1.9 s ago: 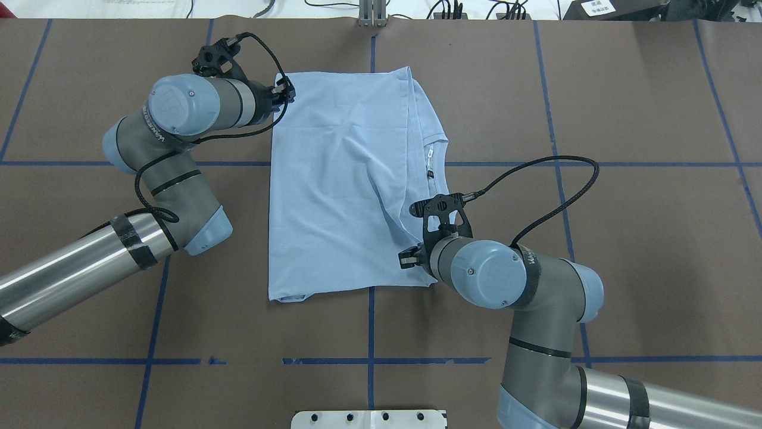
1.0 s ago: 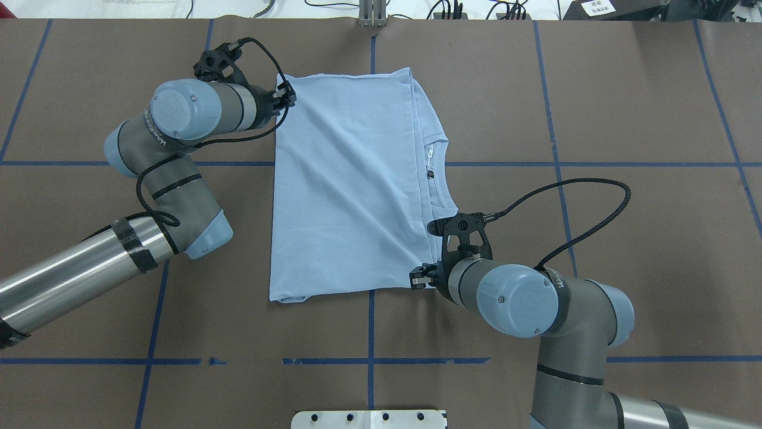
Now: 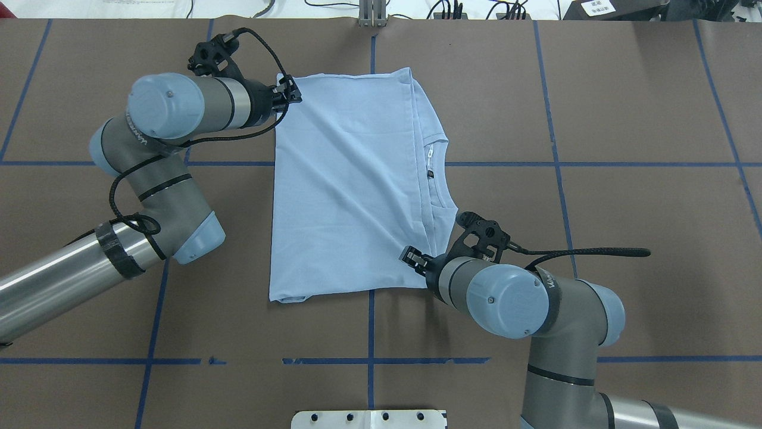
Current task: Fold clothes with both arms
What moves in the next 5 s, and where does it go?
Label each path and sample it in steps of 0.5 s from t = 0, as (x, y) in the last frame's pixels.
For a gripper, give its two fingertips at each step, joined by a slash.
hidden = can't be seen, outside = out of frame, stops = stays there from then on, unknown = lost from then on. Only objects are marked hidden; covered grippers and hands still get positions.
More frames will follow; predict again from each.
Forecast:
light blue T-shirt: (355, 184) (355, 184) (355, 184) (355, 184) (355, 184) (355, 184) (355, 184) (355, 184) (355, 184) (358, 191) (362, 234)
robot's left gripper: (285, 105)/(299, 96) (286, 101)/(300, 91) (282, 105)/(296, 95) (281, 106)/(295, 96) (278, 110)/(291, 100) (277, 188)/(290, 176) (268, 277)/(286, 262) (268, 303)/(288, 287) (273, 302)/(285, 292) (284, 295)/(285, 294) (296, 339)/(297, 339)
robot's right gripper: (410, 259)/(437, 275) (407, 259)/(435, 280) (409, 261)/(435, 282) (418, 269)/(425, 275) (417, 267)/(419, 269) (416, 264)/(418, 266) (417, 264)/(418, 266) (416, 264)/(418, 265) (416, 263)/(418, 265) (419, 267)/(421, 268) (426, 310)/(428, 311)

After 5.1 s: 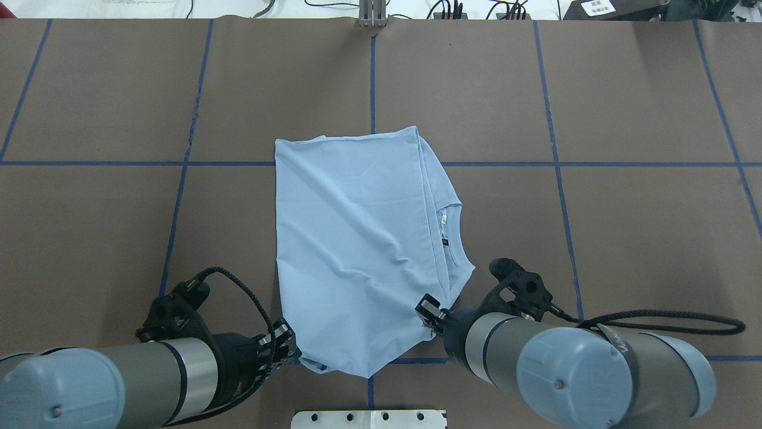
light blue T-shirt: (363, 244) (363, 233) (363, 221) (361, 212) (359, 203) stops
robot's left gripper: (298, 348)/(298, 348) (285, 299)/(285, 299) (280, 215)/(281, 215) (269, 163)/(269, 162) (260, 122)/(261, 121) (228, 86)/(249, 78) (230, 88)/(251, 79) (229, 90)/(250, 80) (225, 92)/(247, 81) (221, 96)/(243, 85) (184, 91)/(206, 84)
robot's right gripper: (429, 318)/(431, 320) (435, 265)/(437, 267) (422, 195)/(424, 197) (409, 170)/(411, 172) (402, 140)/(405, 142) (411, 85)/(440, 108) (394, 111)/(425, 133) (399, 149)/(401, 150) (420, 133)/(420, 133) (459, 104)/(459, 104) (519, 85)/(520, 85)

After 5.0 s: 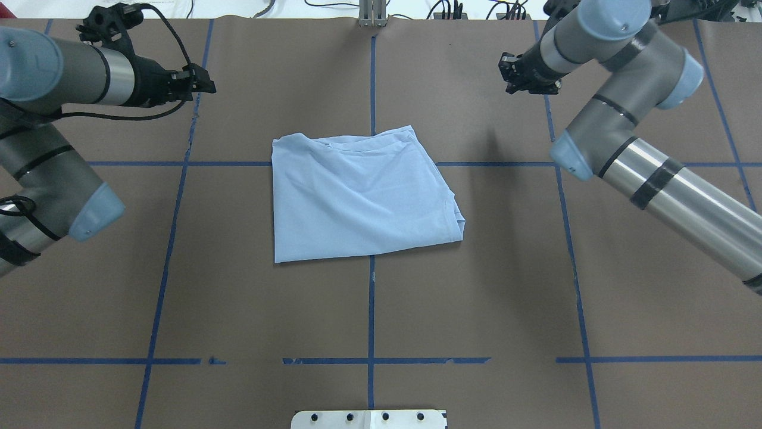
robot's left gripper: (189, 93)/(211, 86) (46, 33)/(70, 32) outside outside outside outside outside outside outside outside outside
robot's right gripper: (513, 88)/(513, 88) (630, 37)/(637, 39) (673, 4)/(681, 4) outside (704, 6)/(724, 6) (749, 53)/outside outside outside outside outside outside

